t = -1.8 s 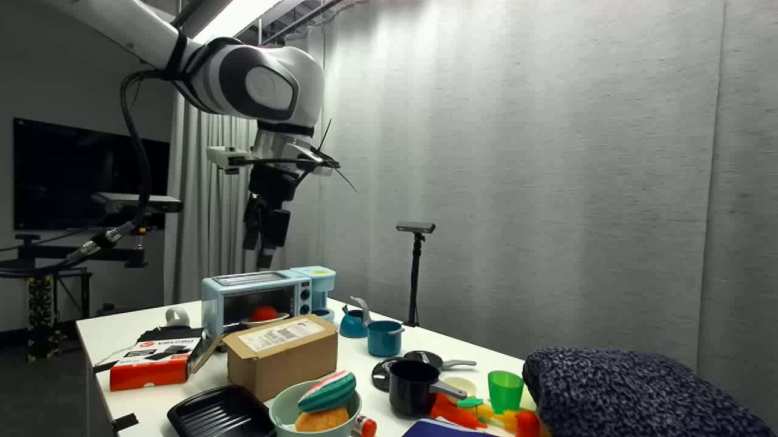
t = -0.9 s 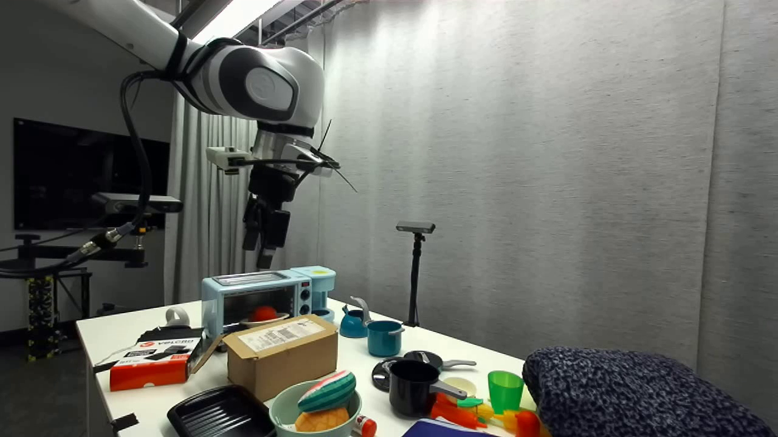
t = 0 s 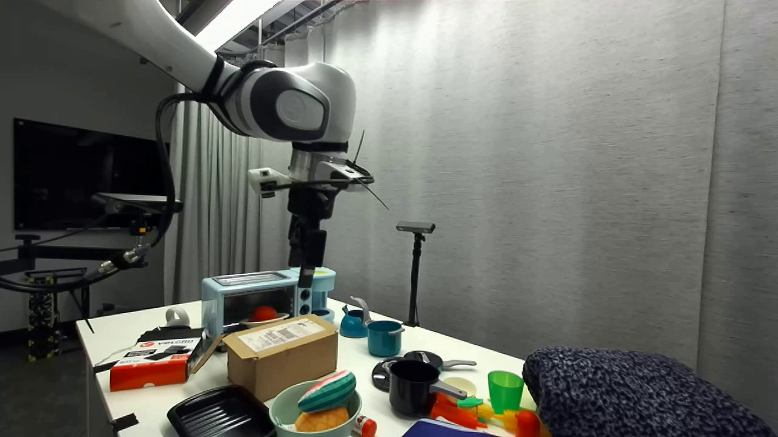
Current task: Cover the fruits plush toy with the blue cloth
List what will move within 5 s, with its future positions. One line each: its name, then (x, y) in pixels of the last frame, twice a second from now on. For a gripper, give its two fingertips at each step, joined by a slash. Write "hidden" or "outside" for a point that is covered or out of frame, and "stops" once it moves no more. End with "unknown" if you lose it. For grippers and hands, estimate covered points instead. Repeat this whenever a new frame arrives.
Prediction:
gripper: (304, 287)/(295, 268) (384, 348)/(372, 323) (412, 417)/(405, 385) outside/(399, 418) outside/(400, 423) outside/(404, 423) outside outside outside outside outside

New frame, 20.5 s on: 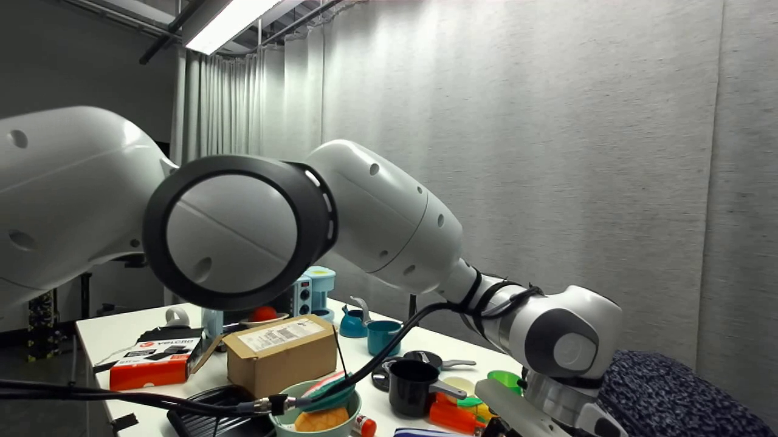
blue cloth with white trim: (429, 433) (428, 433) (428, 433) (428, 433) (428, 433) (428, 433) (431, 433) (447, 427) (459, 416) (461, 407) (465, 398)
gripper: outside outside outside outside outside outside outside (465, 430)/(464, 429) (437, 398)/(436, 398) (437, 372)/(436, 372) (454, 340)/(454, 340)

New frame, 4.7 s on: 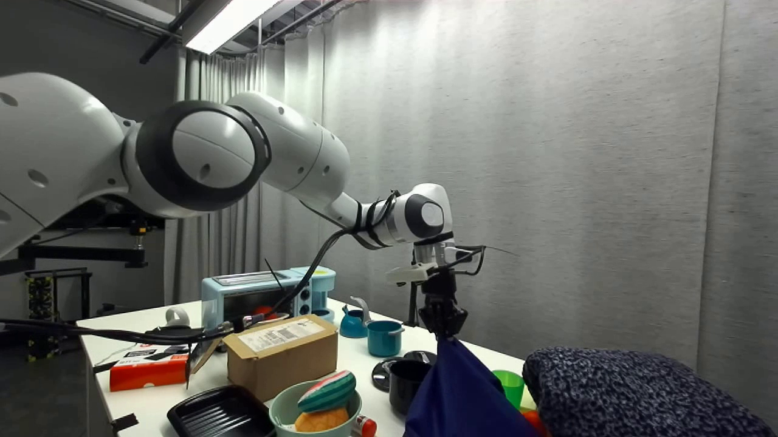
blue cloth with white trim: (462, 403) (466, 397) (468, 398) (453, 396) (428, 389) (403, 383) (396, 386) (391, 389) (392, 389) (397, 386) (400, 385)
gripper: (447, 355)/(446, 355) (456, 334)/(456, 334) (460, 349)/(459, 349) (463, 347)/(462, 347) (417, 326)/(417, 326) (352, 324)/(352, 324) (324, 348)/(323, 348) (312, 359)/(311, 359) (320, 357)/(317, 357) (345, 338)/(319, 339) (358, 325)/(323, 329)

